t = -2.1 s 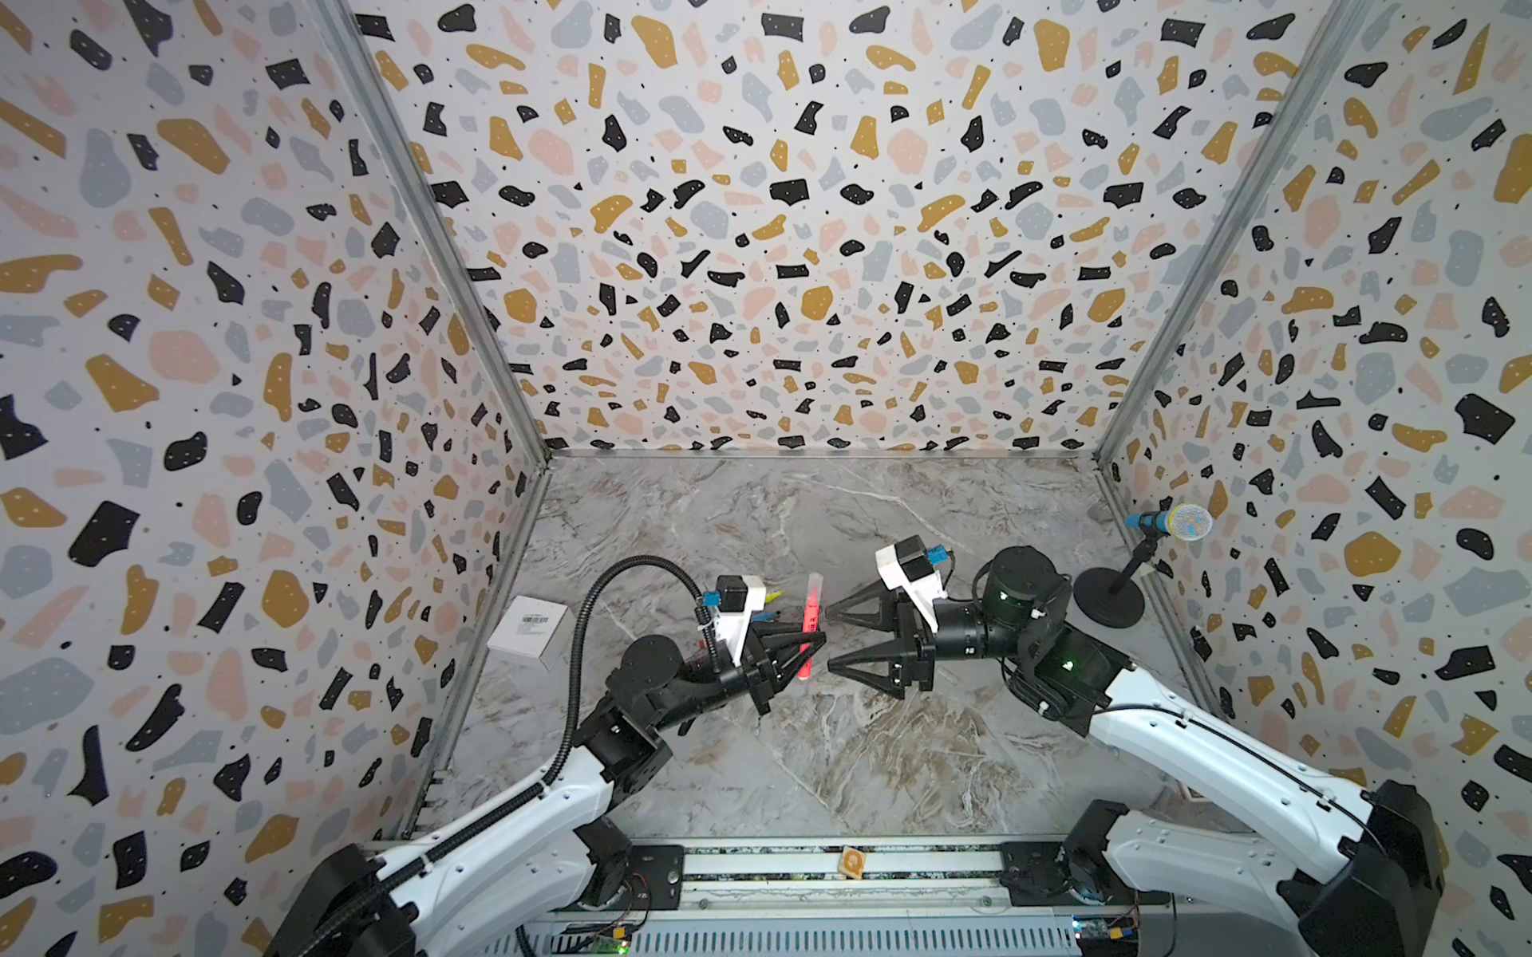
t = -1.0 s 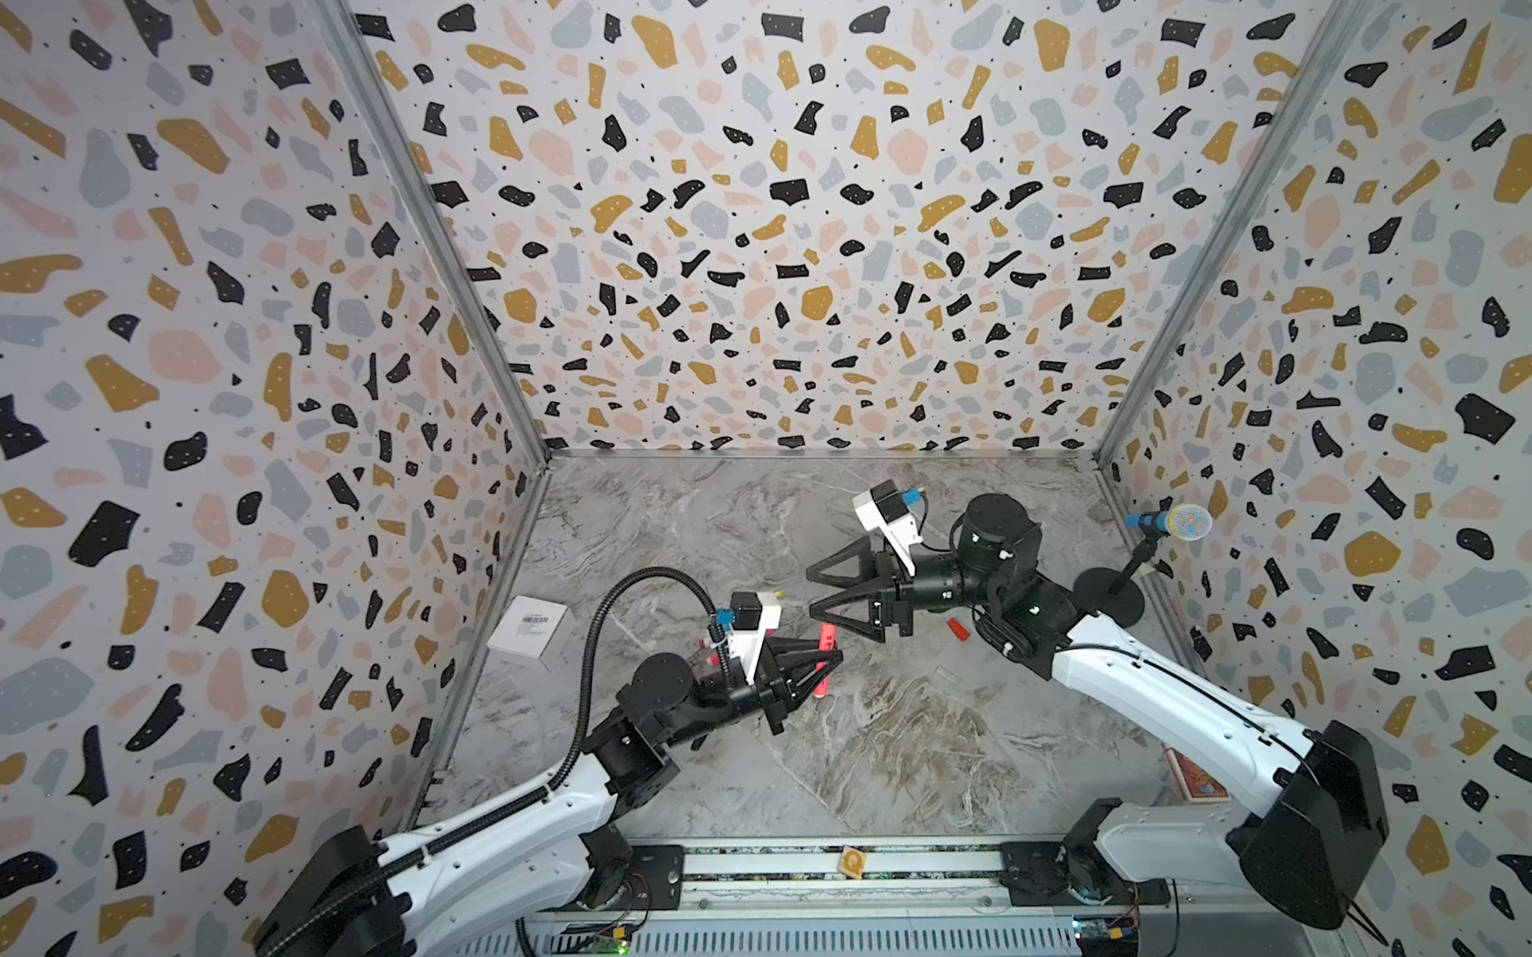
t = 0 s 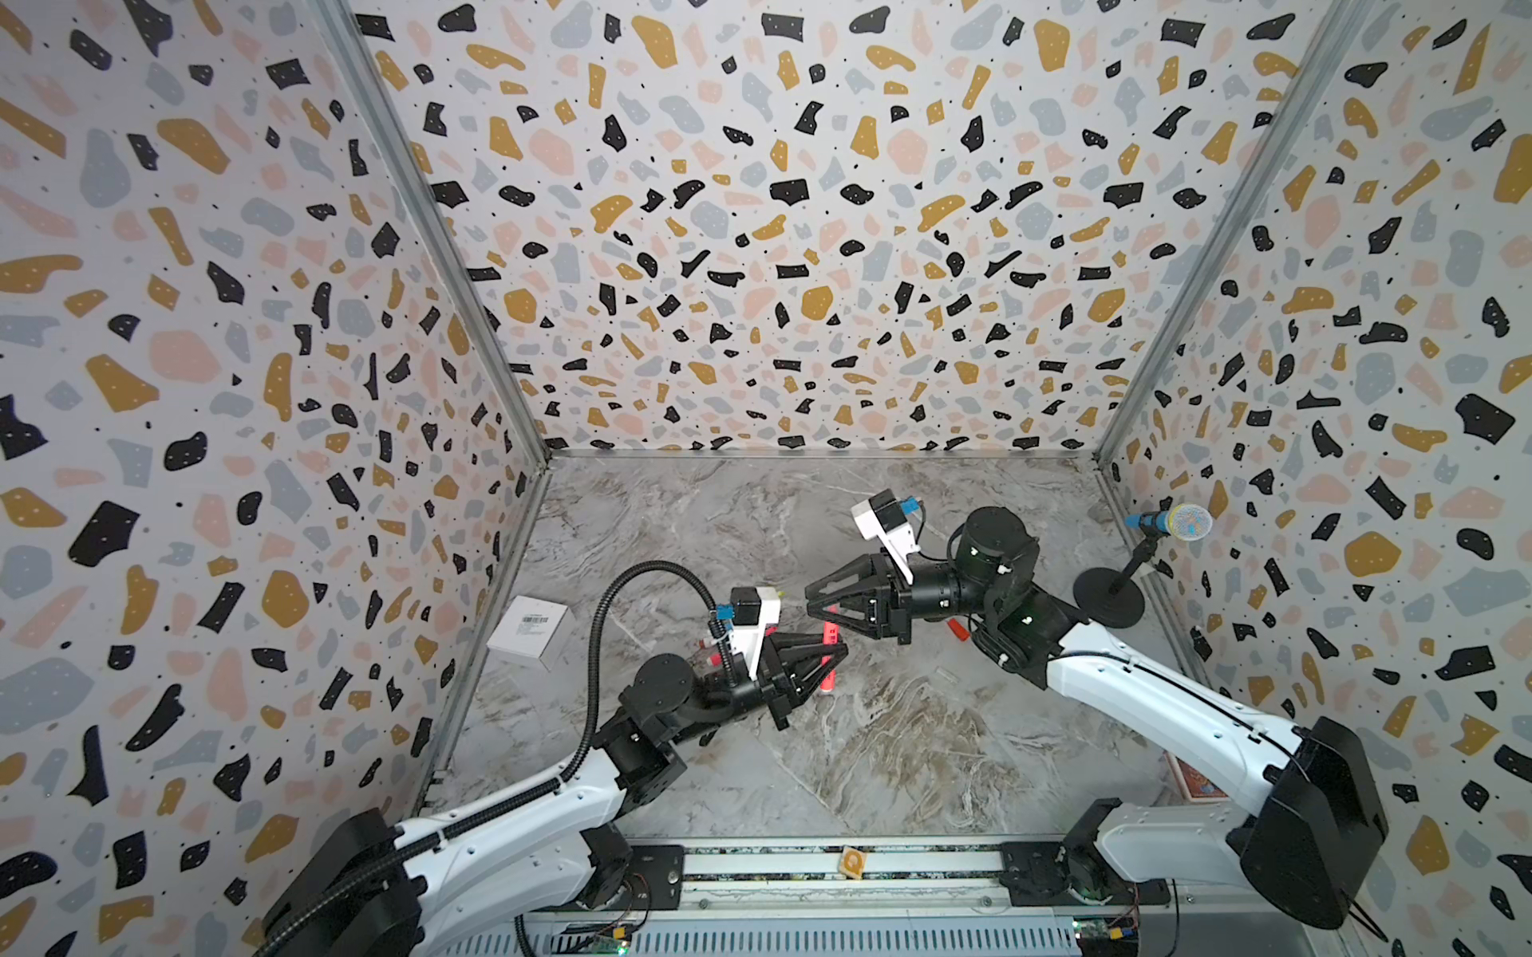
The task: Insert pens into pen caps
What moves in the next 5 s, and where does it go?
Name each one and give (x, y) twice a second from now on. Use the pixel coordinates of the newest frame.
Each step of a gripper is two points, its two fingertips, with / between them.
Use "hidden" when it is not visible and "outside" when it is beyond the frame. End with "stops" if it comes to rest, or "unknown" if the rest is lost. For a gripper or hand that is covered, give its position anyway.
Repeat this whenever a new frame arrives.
pink highlighter pen: (828, 653) (832, 654) (834, 662) (835, 677) (833, 684) (830, 684) (827, 684) (823, 685) (819, 686) (815, 668) (802, 635)
translucent pen cap: (831, 612) (834, 613) (835, 622) (836, 637) (837, 646) (834, 646) (832, 646) (829, 647) (825, 648) (813, 628) (792, 590)
left gripper: (840, 641)/(845, 651) (844, 645)/(848, 654) (847, 654)/(852, 663) (851, 671)/(855, 680) (850, 679)/(853, 688) (846, 677)/(849, 687) (844, 677)/(846, 687) (838, 675)/(841, 685) (833, 672)/(835, 681) (825, 652)/(829, 661) (810, 614)/(817, 623)
right gripper: (804, 591)/(807, 610) (805, 595)/(807, 609) (808, 606)/(808, 618) (811, 621)/(811, 634) (812, 627)/(812, 640) (808, 627)/(808, 639) (805, 629)/(805, 641) (802, 630)/(802, 642) (795, 632)/(795, 644) (794, 644)/(791, 670) (817, 668)/(808, 717)

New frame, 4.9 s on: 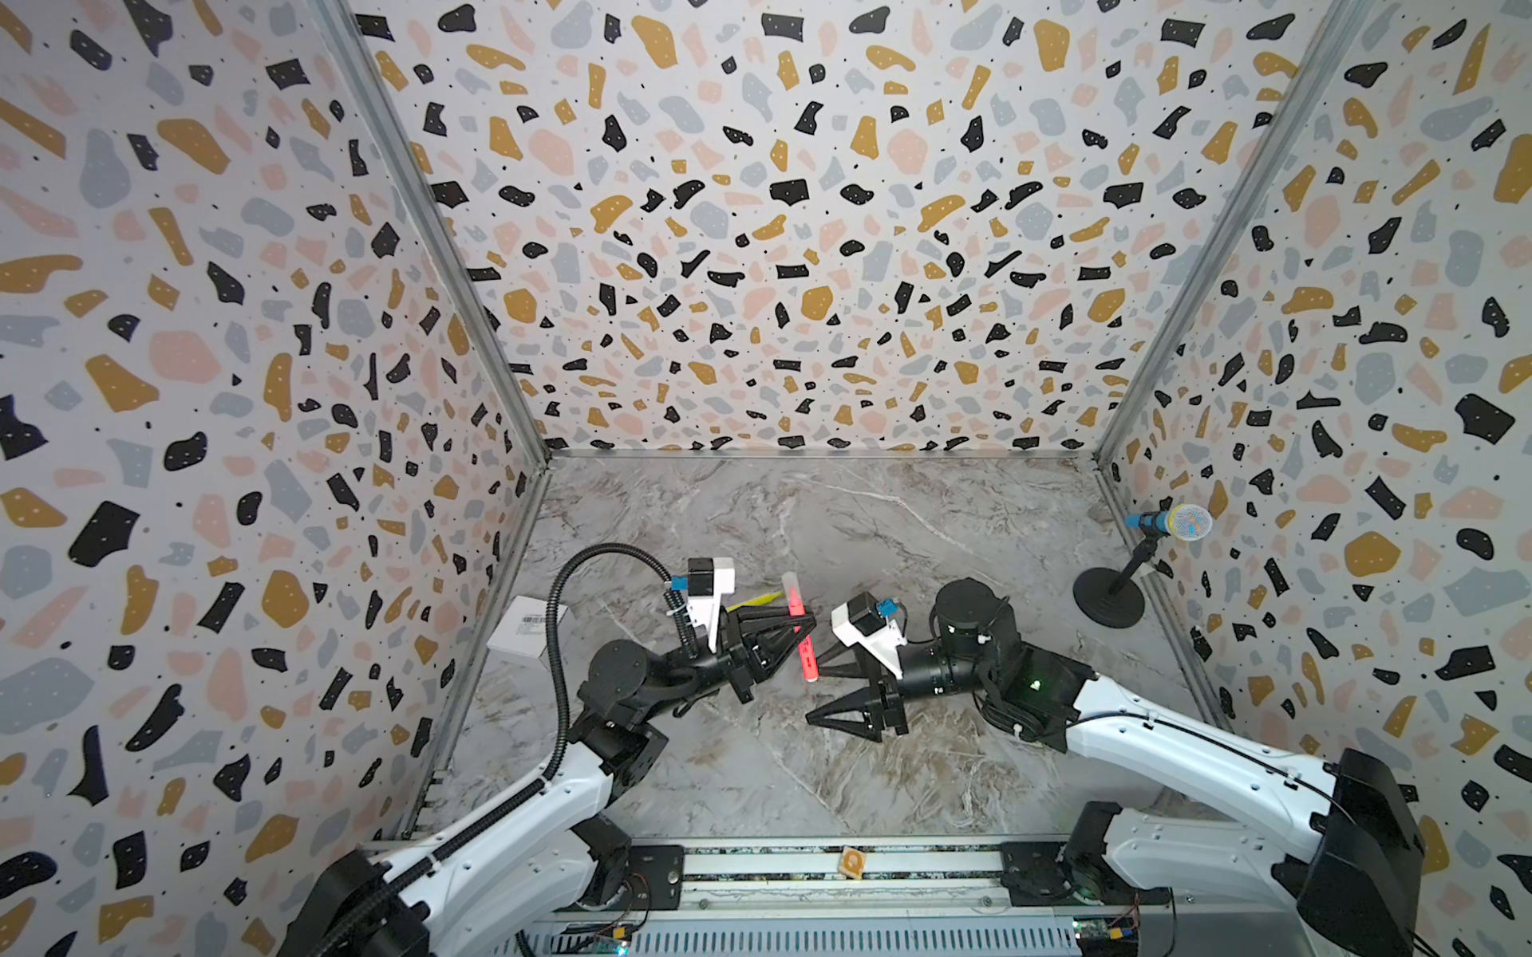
pink highlighter pen: (802, 636) (804, 632) (812, 632) (814, 632) (814, 634) (818, 636) (828, 634) (833, 636) (839, 640) (849, 645) (825, 639)
left gripper: (809, 615)/(816, 624) (812, 610)/(819, 620) (819, 620)/(823, 629) (819, 620)/(826, 629) (821, 622)/(828, 631) (817, 612)/(830, 641) (814, 595)/(831, 630) (810, 580)/(829, 612) (804, 575)/(826, 602) (795, 601)/(818, 620) (807, 612)/(825, 633)
right gripper: (816, 668)/(807, 718) (819, 668)/(812, 713) (807, 656)/(802, 682) (807, 656)/(802, 689) (807, 656)/(802, 679) (811, 656)/(806, 675) (815, 657)/(811, 671) (817, 662)/(814, 672) (823, 667)/(820, 676) (835, 670)/(831, 680) (812, 663)/(809, 675)

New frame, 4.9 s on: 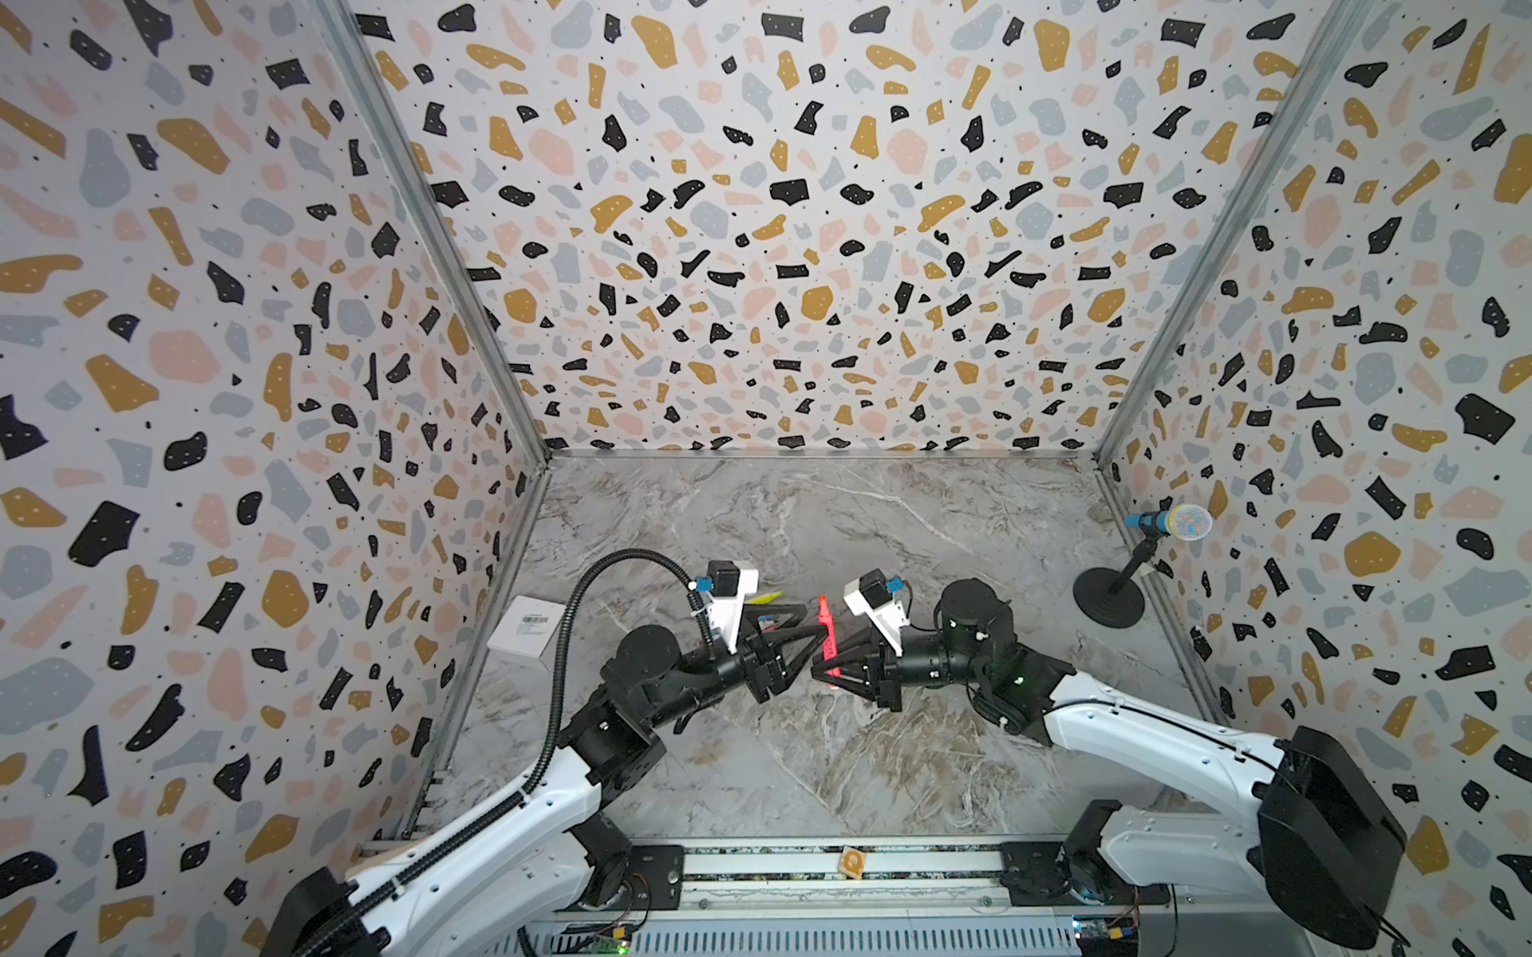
pink highlighter pen: (828, 639) (815, 639) (750, 609) (652, 558) (550, 593) (558, 622) (620, 621) (668, 628) (692, 624) stops
left gripper: (807, 610)/(826, 632) (808, 620)/(822, 637) (750, 593)/(763, 604) (652, 540)/(666, 547) (544, 575)/(560, 574) (551, 612)/(566, 611) (615, 619)/(630, 619) (661, 630)/(677, 630) (685, 629)/(701, 629) (676, 629)/(697, 629) (660, 625)/(685, 625)
right gripper: (814, 663)/(812, 675) (804, 663)/(801, 676) (794, 655)/(789, 674) (786, 642)/(774, 669) (721, 667)/(708, 702) (711, 687)/(699, 723) (746, 673)/(734, 708) (769, 650)/(755, 683) (788, 634)/(773, 668) stops

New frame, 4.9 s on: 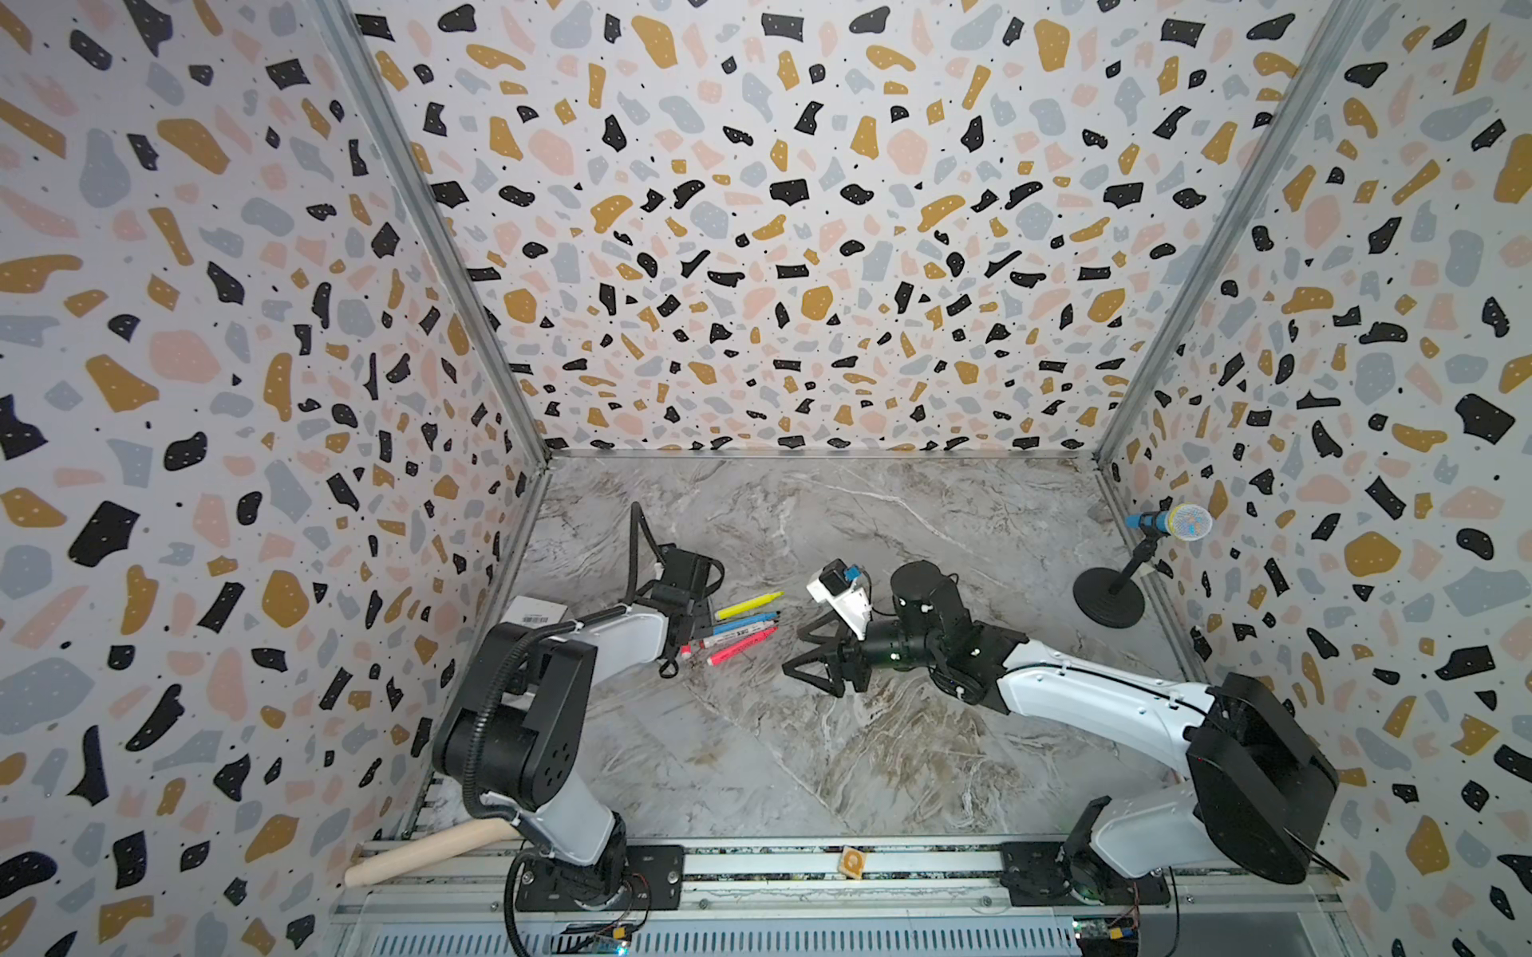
left gripper: (673, 629)/(697, 629) (579, 600)/(607, 600) (481, 621)/(509, 618) (474, 639)/(501, 632) (480, 648)/(506, 639) (492, 647)/(516, 637) (502, 648)/(526, 638) (515, 656)/(540, 646) (535, 667)/(562, 657) (558, 681)/(586, 672) (594, 679)/(622, 670)
right gripper: (797, 632)/(783, 668) (801, 626)/(788, 664) (804, 641)/(793, 678) (804, 666)/(795, 694) (804, 675)/(797, 701) (806, 675)/(797, 701) (808, 676)/(799, 702) (812, 677)/(803, 703) (817, 674)/(809, 700) (828, 665)/(819, 689) (860, 654)/(848, 671)

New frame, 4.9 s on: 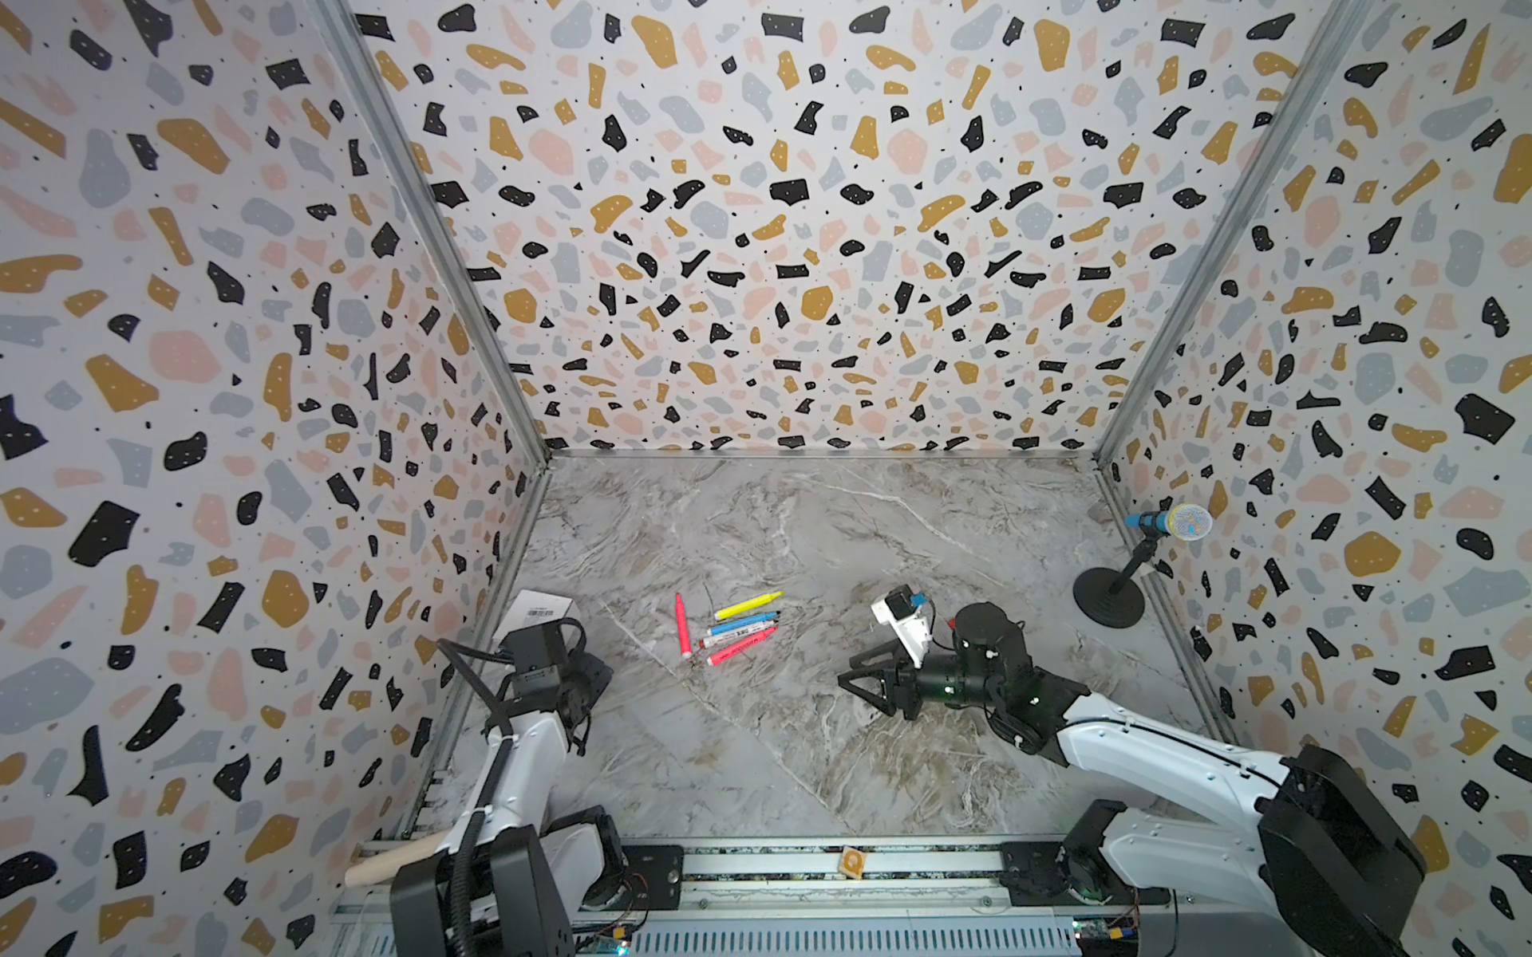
left gripper: (574, 684)/(603, 675) (648, 664)/(675, 658) (748, 650)/(771, 641) (828, 645)/(849, 631) (855, 644)/(876, 629) (857, 644)/(878, 629) (776, 634)/(800, 626) (666, 622)/(694, 622) stops
right gripper: (850, 660)/(838, 679) (889, 636)/(875, 649) (918, 628)/(906, 636) (935, 626)/(925, 635) (942, 624)/(933, 632) (943, 624)/(934, 632) (940, 626)/(931, 634) stops

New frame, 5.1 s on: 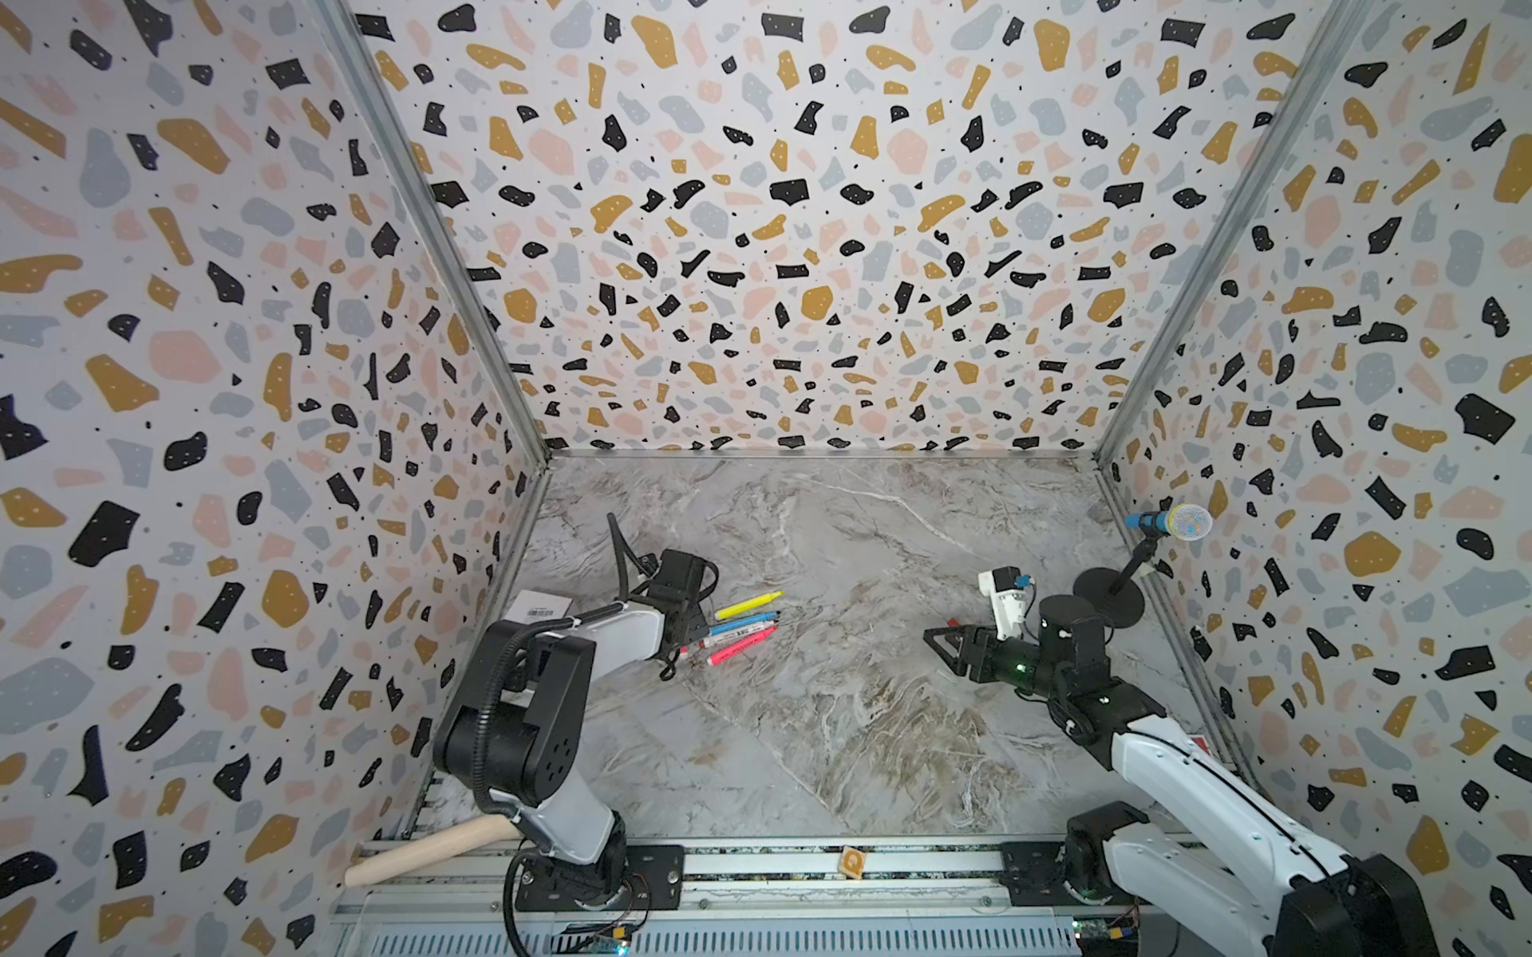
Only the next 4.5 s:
pink highlighter pen: (682, 624) hidden (759, 565) (778, 574) (785, 577) (785, 577) (824, 561) (837, 578) (820, 601) (809, 608)
left gripper: (675, 629)/(692, 629) (682, 591)/(699, 589) (759, 562)/(768, 569) (780, 572)/(788, 581) (788, 579)/(795, 586) (786, 582)/(802, 595) (796, 595)/(815, 612) (810, 601)/(826, 621) (812, 605)/(828, 624) (809, 615)/(821, 624)
right gripper: (931, 629)/(922, 636) (924, 634)/(912, 641) (847, 646)/(838, 672) (800, 617)/(795, 639) (785, 612)/(780, 636) (783, 612)/(780, 630) (817, 599)/(813, 611) (832, 616)/(827, 628) (819, 640)/(815, 652) (809, 646)/(804, 660)

